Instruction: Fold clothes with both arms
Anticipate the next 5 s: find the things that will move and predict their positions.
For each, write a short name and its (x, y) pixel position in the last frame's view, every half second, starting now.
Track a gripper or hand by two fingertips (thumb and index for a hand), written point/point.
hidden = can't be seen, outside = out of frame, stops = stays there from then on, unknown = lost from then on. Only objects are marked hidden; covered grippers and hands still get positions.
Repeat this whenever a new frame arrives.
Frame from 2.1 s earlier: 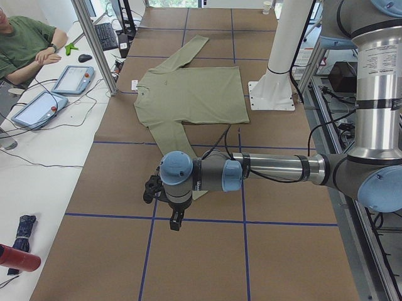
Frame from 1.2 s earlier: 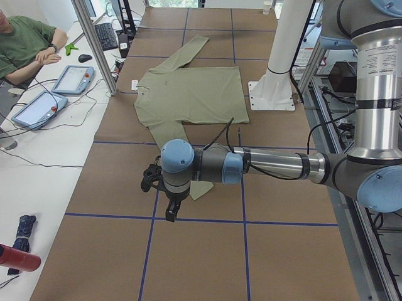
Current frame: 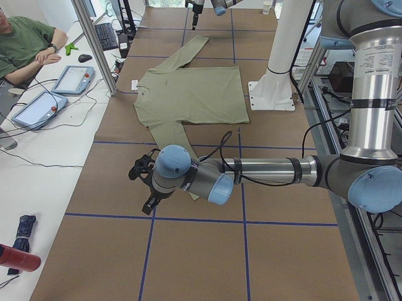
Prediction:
robot's right gripper: (193, 30)/(193, 26) (196, 37)/(196, 34) (197, 37)/(198, 34) (198, 38)/(198, 34) (198, 38)/(198, 34) (197, 38)/(198, 35) (197, 38)/(198, 36) (197, 37)/(197, 37) (195, 34)/(195, 34) (190, 30)/(190, 30) (180, 42)/(180, 42)

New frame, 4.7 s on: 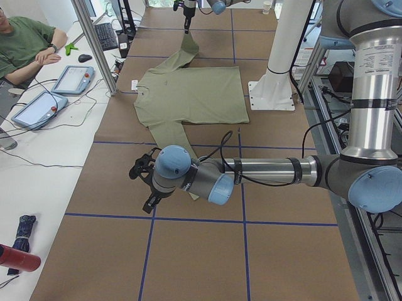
hand on the left: (55, 55)/(62, 58) (55, 55)/(62, 58) (55, 55)/(62, 58) (55, 55)/(62, 58) (55, 55)/(62, 58) (55, 55)/(62, 58) (55, 55)/(62, 58) (55, 55)/(62, 58) (55, 55)/(62, 58) (37, 47)/(42, 50) (18, 39)/(22, 42)
hand on the right: (36, 58)/(39, 63) (36, 58)/(39, 63) (36, 58)/(39, 63) (36, 58)/(39, 63) (36, 58)/(39, 63) (36, 58)/(39, 63) (36, 58)/(39, 63) (36, 58)/(39, 63) (36, 58)/(39, 63) (26, 44)/(26, 46) (16, 30)/(13, 27)
robot's left gripper: (151, 207)/(165, 187) (151, 208)/(166, 188) (152, 210)/(166, 191) (152, 212)/(166, 192) (152, 212)/(166, 192) (152, 211)/(166, 191) (143, 203)/(155, 183) (149, 199)/(162, 180) (168, 200)/(180, 182) (184, 200)/(197, 185) (192, 190)/(205, 178)
robot's right gripper: (186, 34)/(186, 34) (174, 46)/(174, 46) (163, 63)/(163, 63) (172, 87)/(172, 87) (174, 92)/(174, 92) (170, 95)/(172, 89) (158, 82)/(163, 73) (152, 52)/(155, 43) (167, 33)/(166, 26) (173, 30)/(172, 24) (173, 30)/(172, 23)

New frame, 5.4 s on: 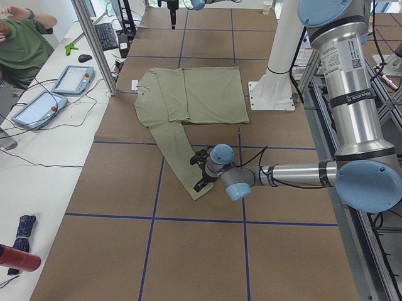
olive green long-sleeve shirt: (187, 107) (187, 107) (187, 107) (187, 107) (187, 106) (187, 105) (188, 102) (190, 99) stops
robot's left gripper: (198, 190)/(211, 178) (202, 190)/(214, 180) (205, 191)/(215, 183) (210, 187)/(210, 186) (205, 179)/(205, 179) (183, 153)/(183, 152) (162, 104)/(163, 103) (161, 73)/(162, 73) (180, 63)/(180, 63) (191, 67)/(192, 66) (190, 71)/(195, 62)
robot's right gripper: (173, 30)/(173, 23) (174, 29)/(173, 23) (174, 29)/(173, 22) (174, 29)/(173, 23) (177, 28)/(176, 21) (182, 20)/(180, 14) (183, 16)/(181, 10) stops

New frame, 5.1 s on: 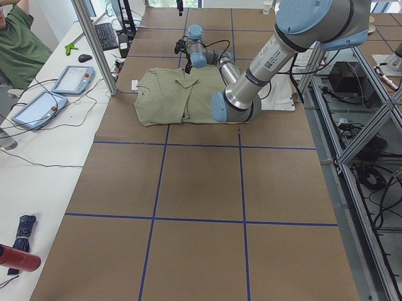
robot's left gripper: (188, 74)/(193, 63) (171, 84)/(178, 73) (153, 96)/(163, 86) (145, 105)/(157, 95) stops
robot's right gripper: (180, 17)/(178, 10) (176, 27)/(175, 21) (172, 45)/(172, 38) (174, 69)/(175, 59) (180, 82)/(180, 72) (183, 87)/(183, 79) (184, 89)/(184, 81) (185, 89)/(184, 82) (184, 87)/(184, 84) (182, 82)/(182, 82) (182, 71)/(182, 71)

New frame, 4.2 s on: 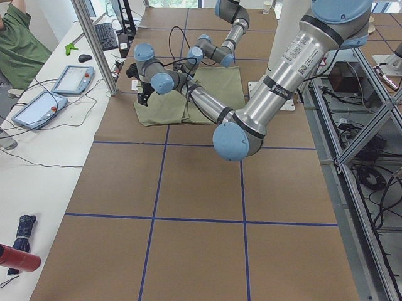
robot's left gripper: (146, 105)/(158, 95) (146, 105)/(158, 95) (146, 105)/(158, 94) (147, 105)/(158, 94) (150, 104)/(161, 92) (167, 107)/(176, 94) (196, 109)/(200, 94) (227, 116)/(226, 100) (242, 121)/(237, 107) (244, 122)/(239, 108) (245, 123)/(240, 110)
robot's right gripper: (184, 86)/(184, 85) (182, 78)/(182, 78) (182, 69)/(182, 68) (179, 67)/(179, 65) (179, 69)/(177, 60) (191, 61)/(191, 54) (209, 59)/(212, 55) (224, 61)/(227, 58) stops

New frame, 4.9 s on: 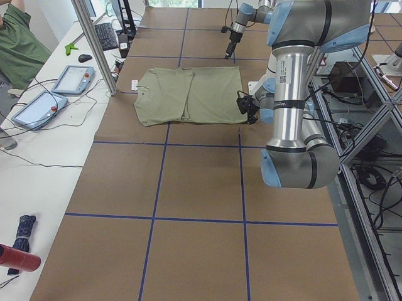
robot's left gripper: (245, 123)/(240, 110) (245, 123)/(240, 111) (245, 123)/(241, 113) (247, 122)/(245, 117) (247, 115)/(246, 115) (244, 105)/(244, 104) (243, 100)/(243, 99) (243, 97)/(243, 97) stops
robot's right gripper: (226, 60)/(228, 58) (226, 60)/(228, 58) (226, 60)/(228, 58) (226, 60)/(229, 58) (226, 60)/(229, 58) (226, 60)/(230, 58) (229, 61)/(233, 58) (233, 68)/(236, 65) (234, 70)/(237, 67) stops

